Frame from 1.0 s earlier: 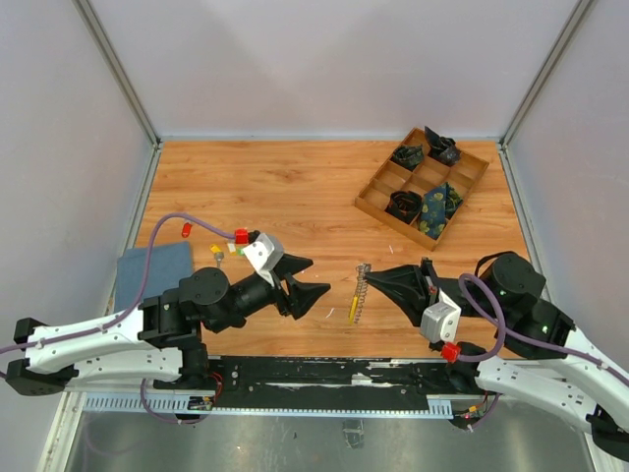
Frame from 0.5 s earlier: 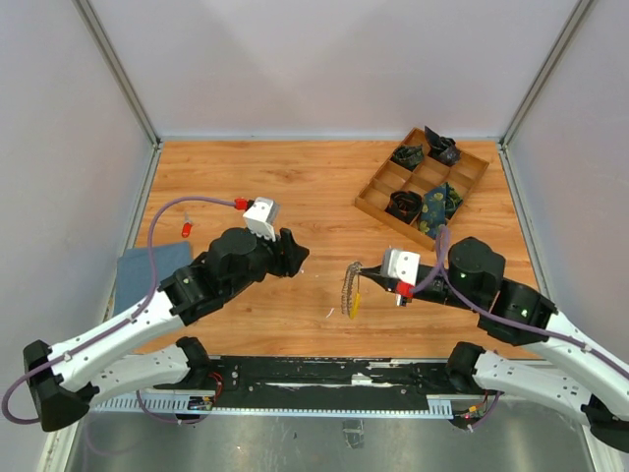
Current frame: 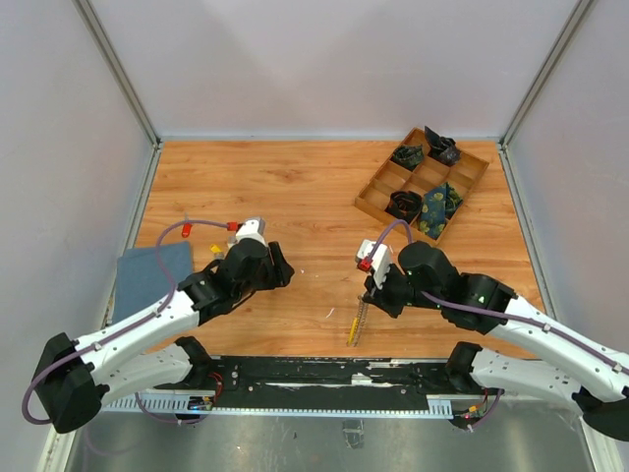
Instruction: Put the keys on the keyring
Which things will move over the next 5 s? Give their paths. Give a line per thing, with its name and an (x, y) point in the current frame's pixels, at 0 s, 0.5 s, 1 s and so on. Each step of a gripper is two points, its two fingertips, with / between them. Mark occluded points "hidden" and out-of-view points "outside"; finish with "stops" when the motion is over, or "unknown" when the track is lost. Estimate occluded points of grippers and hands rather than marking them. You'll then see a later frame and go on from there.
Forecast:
key with black tag: hidden hidden hidden hidden hidden (290, 276) (290, 260) (291, 247) (288, 262) (302, 266) (314, 262)
robot's left gripper: (275, 271)/(292, 269) (272, 278)/(283, 272) (270, 281)/(280, 274) (270, 277)/(279, 271) (274, 274)/(278, 272) (277, 273)/(277, 273) (278, 256)/(278, 256) (284, 239)/(284, 239) (283, 257)/(283, 257) (304, 262)/(304, 262) (314, 251)/(314, 251)

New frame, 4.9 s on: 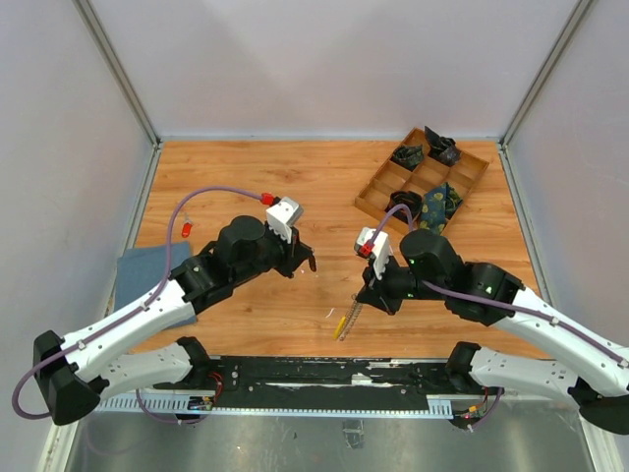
large keyring with yellow sleeve: (348, 318) (349, 313) (354, 309) (365, 322) (372, 331) (364, 320) (362, 315) (363, 313) (364, 309) (363, 303) (364, 300)
key with black tag: (312, 261) (326, 271) (337, 278) (349, 288) (359, 296) (356, 291) (354, 288) (354, 286) stops
robot's left gripper: (312, 251)/(312, 251) (321, 247)/(321, 247) (340, 269)/(340, 269) (360, 279)/(360, 279) (366, 292)/(366, 292) (358, 283)/(358, 283) stops
robot's right gripper: (357, 298)/(357, 298) (355, 290)/(355, 290) (361, 294)/(361, 293) (370, 305)/(370, 305) (372, 310)/(372, 309) (369, 294)/(369, 294) (369, 294)/(369, 293) (366, 285)/(366, 285) (365, 281)/(365, 280) (366, 279)/(366, 279) (366, 273)/(366, 272)

